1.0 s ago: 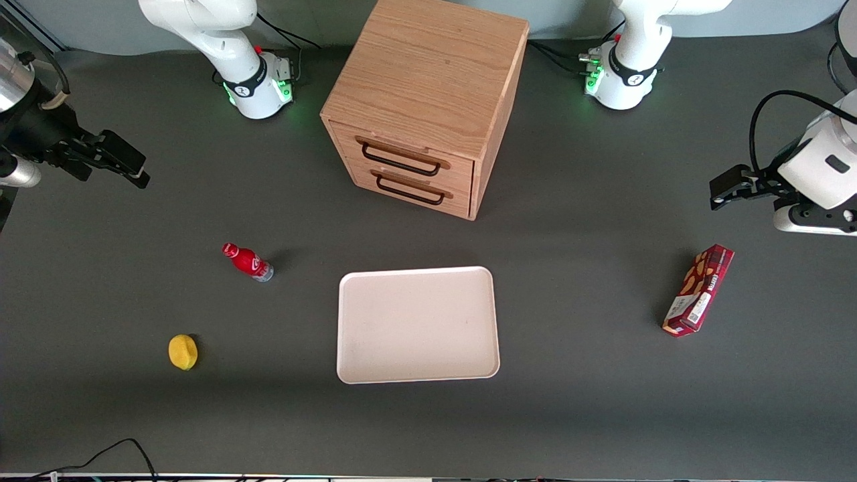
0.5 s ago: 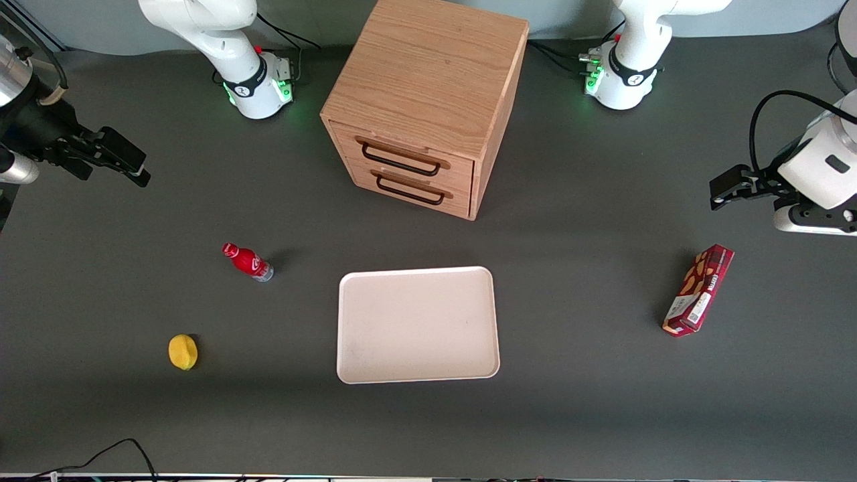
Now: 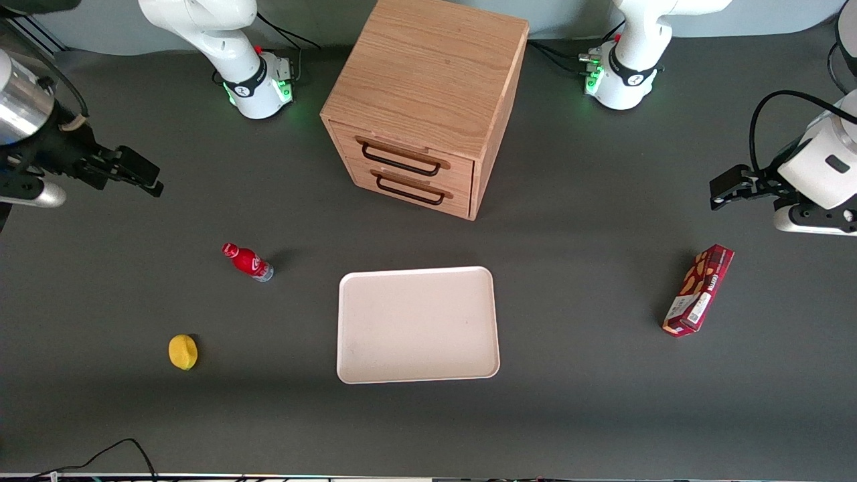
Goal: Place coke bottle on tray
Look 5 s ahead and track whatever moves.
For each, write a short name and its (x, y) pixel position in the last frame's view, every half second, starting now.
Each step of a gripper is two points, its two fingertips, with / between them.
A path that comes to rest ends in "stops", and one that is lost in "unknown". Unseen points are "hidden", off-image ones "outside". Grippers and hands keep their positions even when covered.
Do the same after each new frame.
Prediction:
red coke bottle: (249, 262) (249, 262) (249, 262) (249, 262) (249, 262) (249, 264) (242, 265) (227, 268) (253, 284) (315, 325) (345, 349)
gripper: (108, 186)/(159, 192) (156, 234)/(201, 240) (198, 251)/(236, 256) (215, 249)/(251, 253) (213, 251)/(245, 255) (225, 253)/(239, 256) (225, 254)/(237, 256) (184, 249)/(200, 249) (228, 261)/(245, 260) (291, 322)/(306, 321) (320, 338)/(334, 338)

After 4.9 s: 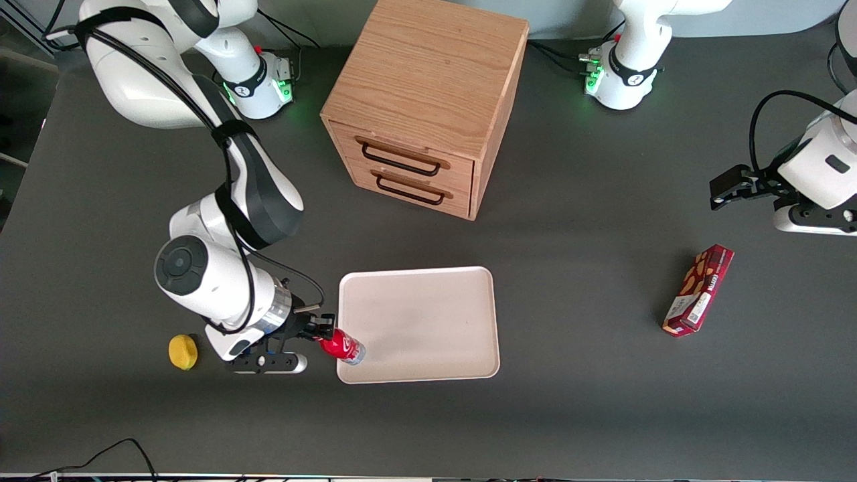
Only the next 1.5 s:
gripper: (317, 336)/(331, 336) (330, 346)/(343, 346) (323, 346)/(349, 346) (296, 343)/(339, 347)

